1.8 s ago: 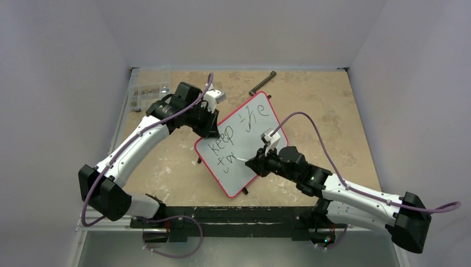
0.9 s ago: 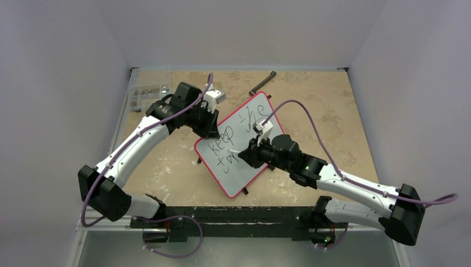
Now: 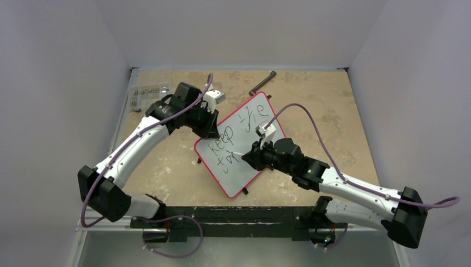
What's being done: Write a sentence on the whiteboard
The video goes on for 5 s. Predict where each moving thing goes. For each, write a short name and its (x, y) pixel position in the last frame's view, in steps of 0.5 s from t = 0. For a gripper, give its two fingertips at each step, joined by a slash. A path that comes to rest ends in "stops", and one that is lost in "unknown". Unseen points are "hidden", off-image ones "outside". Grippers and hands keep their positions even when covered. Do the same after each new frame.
white marker: (243, 155) (246, 153) (246, 150) (247, 149) (246, 147) (243, 148) (247, 153) (251, 157) (251, 149) (250, 142) (250, 144)
robot's right gripper: (243, 156)/(244, 155) (245, 154)/(247, 153) (245, 152)/(247, 151) (247, 149)/(249, 148) (245, 147)/(247, 146) (243, 148)/(244, 147) (247, 153)/(248, 152) (251, 157)/(252, 157) (250, 151)/(252, 150) (249, 143)/(250, 142) (248, 143)/(250, 143)

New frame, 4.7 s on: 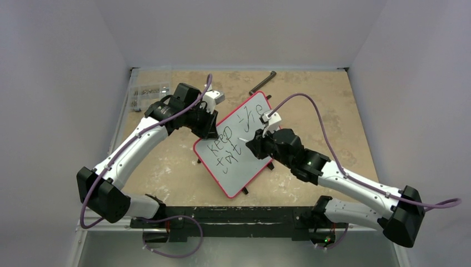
white marker: (248, 142) (251, 147) (253, 153) (251, 149) (251, 145) (251, 147) (248, 155) (245, 163) (242, 171) stops
robot's left gripper: (214, 134)/(216, 136) (214, 135)/(216, 136) (214, 135)/(216, 136) (213, 135)/(215, 136) (213, 135)/(215, 136) (213, 135)/(215, 136) (213, 135)/(215, 136) (212, 135)/(214, 137) (211, 136)/(213, 137) (207, 133)/(209, 134) (205, 132)/(208, 133)
robot's right gripper: (248, 142)/(249, 142) (251, 148)/(253, 147) (252, 154)/(254, 153) (251, 149)/(252, 148) (251, 145)/(252, 144) (254, 148)/(255, 148) (257, 153)/(259, 153) (248, 163)/(250, 161) (245, 173)/(246, 172) (244, 177)/(245, 176) (243, 173)/(244, 172)

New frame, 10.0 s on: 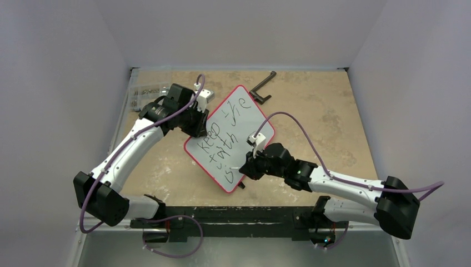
white marker: (240, 169) (244, 161) (242, 159) (241, 160) (243, 167) (249, 171) (248, 160) (248, 154) (246, 154) (248, 158) (253, 166)
robot's right gripper: (240, 169)/(242, 168) (244, 162)/(246, 161) (242, 159)/(243, 158) (240, 161)/(241, 160) (244, 168)/(245, 167) (250, 173)/(252, 172) (246, 159)/(248, 158) (247, 155)/(249, 154) (245, 155)/(247, 154) (248, 159)/(249, 158) (254, 169)/(256, 169)

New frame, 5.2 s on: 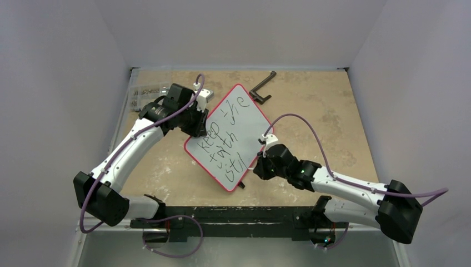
white marker: (255, 170) (254, 163) (252, 156) (252, 150) (253, 152) (253, 156) (254, 159) (255, 158) (255, 155) (251, 153) (254, 149)
robot's right gripper: (255, 170)/(256, 170) (249, 163)/(251, 162) (249, 154)/(250, 154) (252, 151)/(253, 150) (253, 152)/(254, 151) (251, 157)/(253, 156) (254, 162)/(256, 161) (255, 156)/(256, 156) (253, 155)/(254, 155) (250, 154)/(252, 154) (254, 150)/(255, 149)

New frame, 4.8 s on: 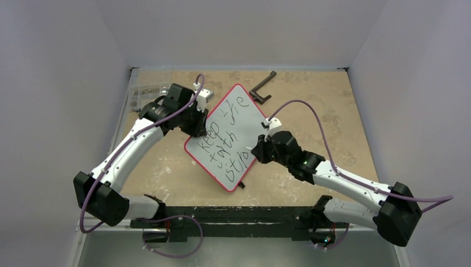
white marker: (253, 150) (255, 150) (257, 152) (257, 152) (255, 148) (257, 147) (259, 149) (261, 146) (261, 135) (258, 133) (257, 133)
robot's right gripper: (253, 150)/(254, 150) (253, 150)/(255, 149) (256, 155)/(258, 154) (256, 154)/(258, 154) (253, 149)/(255, 148) (255, 146)/(257, 146) (258, 150)/(259, 149) (259, 148)/(261, 147) (261, 133)/(262, 132) (257, 133)/(259, 132) (256, 138)/(257, 137)

